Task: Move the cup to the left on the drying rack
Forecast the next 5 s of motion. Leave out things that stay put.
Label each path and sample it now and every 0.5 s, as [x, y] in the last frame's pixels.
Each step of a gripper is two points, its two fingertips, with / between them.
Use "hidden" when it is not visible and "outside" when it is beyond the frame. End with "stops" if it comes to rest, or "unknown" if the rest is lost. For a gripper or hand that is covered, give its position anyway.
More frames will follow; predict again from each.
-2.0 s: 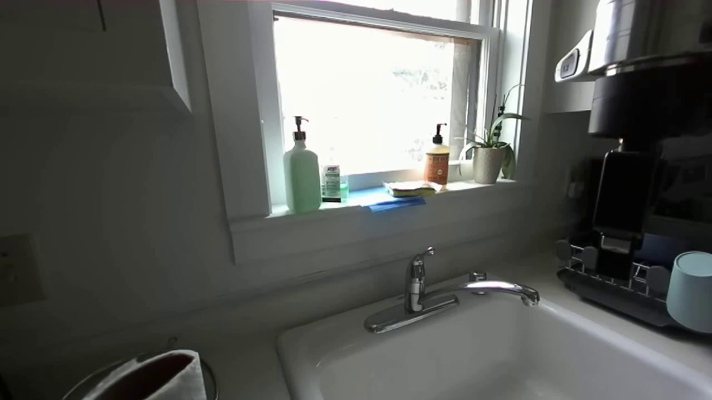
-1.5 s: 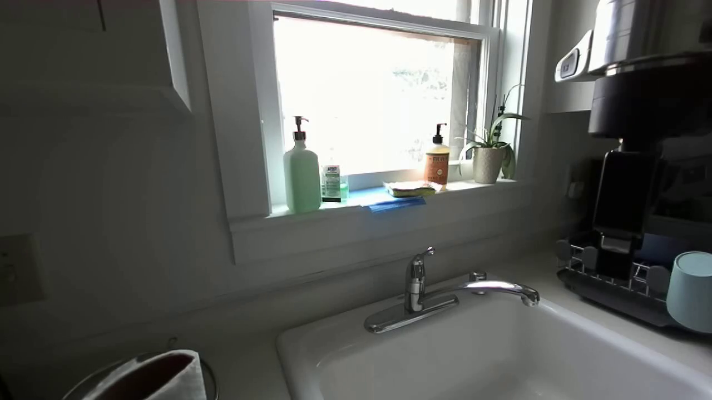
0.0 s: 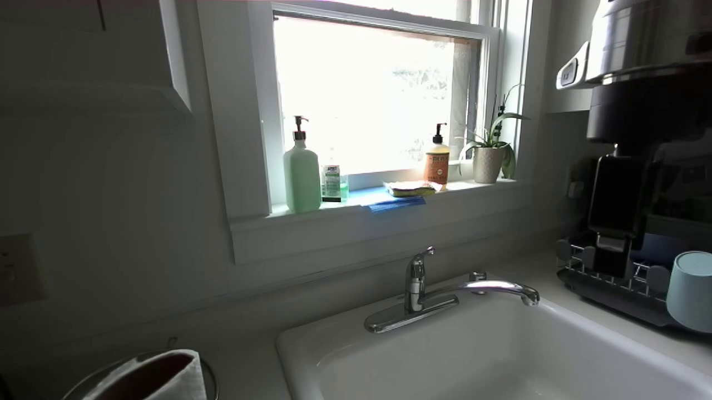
gripper: [626, 247]/[607, 272] [619, 241]/[579, 252] [636, 228]/[582, 235] [691, 239]/[623, 246] outside/[663, 259] outside/[671, 250] outside/[672, 253] outside/[658, 254] outside/[664, 265] outside/[676, 269] outside/[673, 269]

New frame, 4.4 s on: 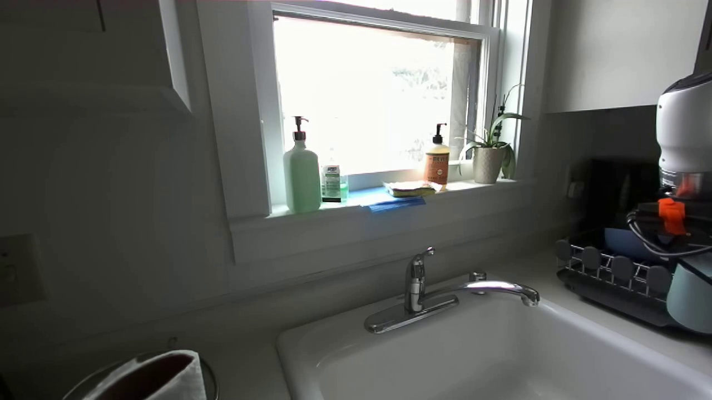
light blue cup: [694, 292] [694, 291] [695, 285] [697, 274] [699, 265] [698, 251] [692, 231] [683, 218] [652, 215] [612, 216] [593, 221]
gripper: outside/[676, 269] outside/[674, 269] outside/[671, 263] outside/[674, 247] outside/[678, 239] outside/[681, 226] outside/[674, 201] outside/[666, 188] [687, 192]/[638, 189] [636, 195]/[597, 191] [614, 202]/[580, 198]

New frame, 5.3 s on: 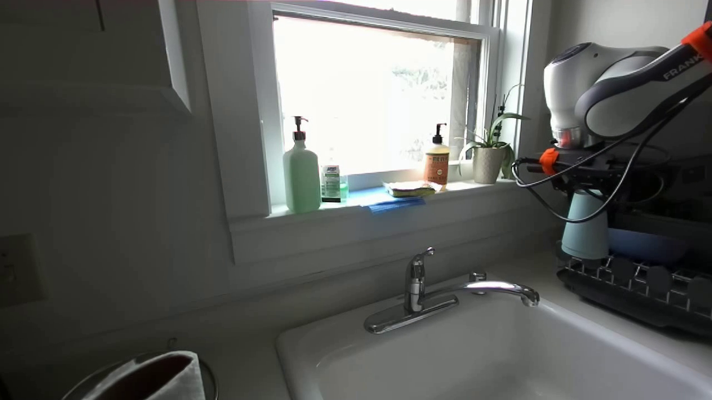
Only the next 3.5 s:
light blue cup: [586, 223] [586, 234] [589, 239] [588, 247] [587, 264] stops
gripper: [608, 206]/[575, 202] [606, 217]/[574, 213] [610, 221]/[578, 217] [610, 225]/[577, 221] [614, 222]/[571, 217] [614, 211]/[571, 205] [624, 192]/[576, 188] [652, 174]/[596, 178]

